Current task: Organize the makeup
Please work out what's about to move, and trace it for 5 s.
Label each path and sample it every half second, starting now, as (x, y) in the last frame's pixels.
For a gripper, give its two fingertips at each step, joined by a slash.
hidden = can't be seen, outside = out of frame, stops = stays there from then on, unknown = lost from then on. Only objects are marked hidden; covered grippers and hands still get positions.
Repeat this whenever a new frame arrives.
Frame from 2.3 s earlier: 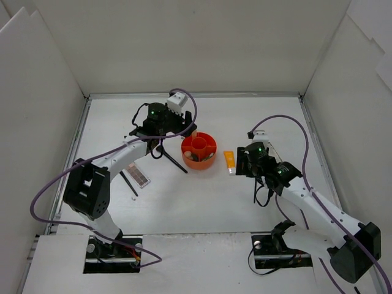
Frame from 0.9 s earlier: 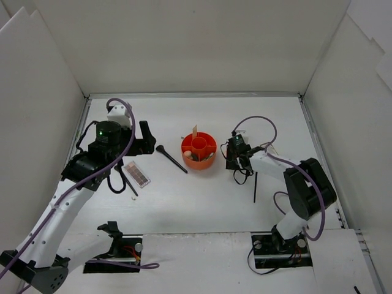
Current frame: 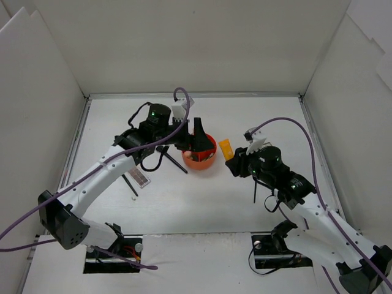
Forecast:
orange tube with white cap: (228, 153) (227, 156) (227, 158) (212, 147) (192, 133) (181, 123) (186, 127) (188, 136) (188, 140) stops
robot's left gripper: (199, 144)/(213, 146) (215, 151)/(224, 152) (222, 152)/(223, 152) (222, 152)/(222, 152) (187, 125)/(187, 125) (179, 116)/(179, 116) (184, 123)/(184, 123) (186, 129)/(187, 129) (181, 128)/(190, 132) (142, 104)/(163, 103) (121, 139)/(143, 138)
robot's right gripper: (227, 162)/(232, 160) (225, 165)/(230, 163) (224, 167)/(229, 165) (222, 170)/(233, 164) (225, 167)/(241, 160) (229, 167)/(246, 160) (231, 166)/(248, 160) (232, 166)/(249, 160) (234, 165)/(252, 161) (253, 144)/(272, 146) (264, 146)/(282, 147)

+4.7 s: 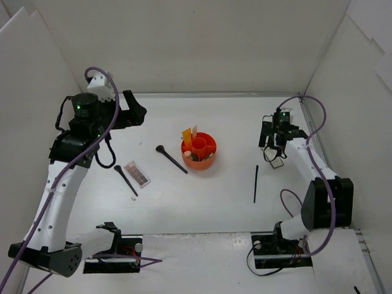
silver gold-edged palette: (272, 155) (272, 155) (271, 155) (265, 152) (239, 130) hidden hidden hidden hidden hidden hidden
robot's left gripper: (124, 113)/(147, 110) (122, 146)/(144, 145) (123, 147)/(145, 148) (123, 147)/(145, 148) (118, 147)/(141, 147) stops
robot's right gripper: (265, 144)/(282, 147) (264, 149)/(281, 149) (260, 150)/(274, 149) (260, 148)/(269, 148) (233, 112)/(244, 113) (216, 107)/(227, 110) (212, 112)/(222, 116) (209, 115)/(219, 119) (207, 120)/(217, 124) (206, 122)/(216, 126) (203, 123)/(216, 128)

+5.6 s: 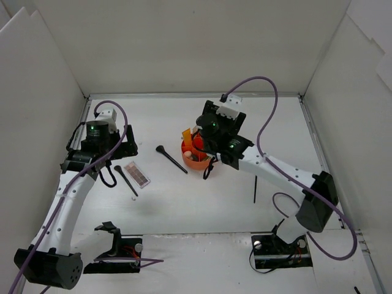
clear brown eyeshadow palette: (137, 175) (137, 175) (137, 175) (137, 175) (136, 175) (137, 174) (139, 174) (140, 172) (161, 137) (197, 124) (207, 127)
robot's left gripper: (113, 151)/(136, 147) (123, 167)/(139, 159) (129, 170)/(142, 161) (128, 171)/(141, 162) (128, 171)/(141, 162) (128, 173)/(141, 164) (130, 173)/(141, 165) (133, 170)/(141, 165) (154, 126)/(163, 124) (193, 112)/(202, 114) (209, 111)/(217, 115)
robot's right gripper: (214, 111)/(232, 118) (236, 136)/(256, 140) (249, 143)/(268, 149) (252, 145)/(270, 151) (253, 146)/(272, 152) (254, 146)/(272, 153) (254, 147)/(272, 154) (255, 147)/(273, 154) (259, 148)/(277, 155) (266, 151)/(284, 158) (267, 153)/(286, 160)

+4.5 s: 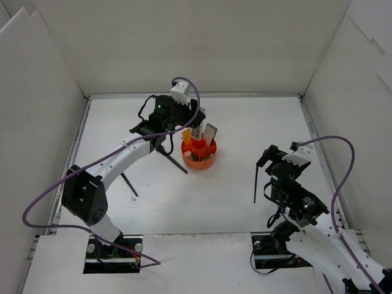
clear brown eyeshadow palette: (198, 124) (207, 128) (210, 131) (209, 133) (210, 137) stops
thin black makeup pencil: (256, 184) (256, 184) (256, 184) (256, 184) (256, 184) (256, 184) (256, 184) (256, 183) (254, 180) (244, 149) (217, 125)
robot's left gripper: (195, 113)/(204, 115) (209, 112)/(217, 116) (208, 118)/(216, 122) (207, 124)/(214, 128) (205, 123)/(215, 128) (195, 116)/(211, 122) (141, 116)/(164, 113) (115, 141)/(139, 139) (111, 153)/(133, 148) stops
robot's right gripper: (266, 151)/(284, 159) (267, 153)/(286, 160) (267, 153)/(286, 161) (267, 154)/(286, 162) (267, 157)/(285, 164) (260, 167)/(274, 172) (253, 173)/(264, 176) (252, 176)/(259, 178) (254, 173)/(254, 173) (244, 137)/(244, 137) (213, 115)/(213, 115)

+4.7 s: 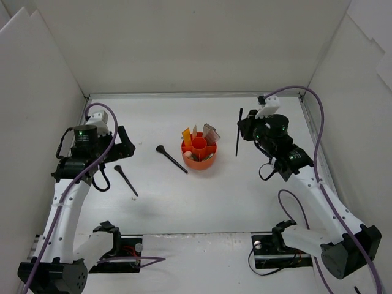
thin black makeup pencil: (239, 132) (204, 121) (196, 124) (196, 137) stops
slim black makeup brush: (126, 181) (126, 181) (126, 181) (126, 181) (126, 181) (126, 181) (126, 181) (134, 165) (163, 123) (195, 116) (201, 123)
robot's left gripper: (112, 152)/(134, 147) (113, 153)/(135, 148) (114, 154)/(135, 149) (111, 156)/(132, 149) (110, 172)/(127, 161) (120, 178)/(128, 171) (125, 178)/(128, 176) (128, 172)/(129, 172) (163, 112)/(163, 112) (197, 113)/(198, 113) (203, 118)/(203, 119)
robot's right gripper: (239, 123)/(239, 123) (203, 112)/(203, 112) (193, 115)/(193, 115) (193, 131)/(196, 130) (203, 131)/(217, 125) (236, 147)/(251, 143) (244, 154)/(258, 152) (248, 156)/(262, 154) (247, 160)/(262, 158) (250, 159)/(265, 158) (250, 160)/(265, 160)

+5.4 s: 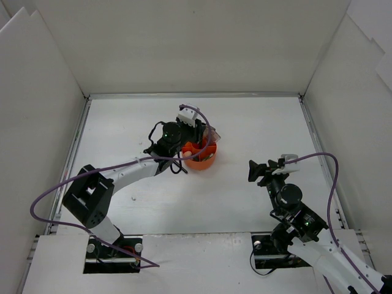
large black makeup brush: (171, 159) (171, 159) (171, 159) (171, 159) (171, 159) (171, 159) (170, 160) (164, 144) (180, 124) (192, 122) (196, 127)
robot's left gripper: (200, 123)/(205, 125) (166, 120)/(188, 119) (131, 138)/(152, 127) (155, 162)/(168, 153) (162, 160)/(172, 151) (165, 161)/(172, 153) (167, 160)/(168, 159) (156, 146)/(157, 145) (179, 113)/(180, 113) (192, 114)/(194, 114) (194, 125)/(200, 127)
robot's right gripper: (251, 161)/(266, 160) (251, 161)/(266, 161) (241, 159)/(255, 156) (242, 159)/(257, 156) (245, 160)/(260, 157) stops

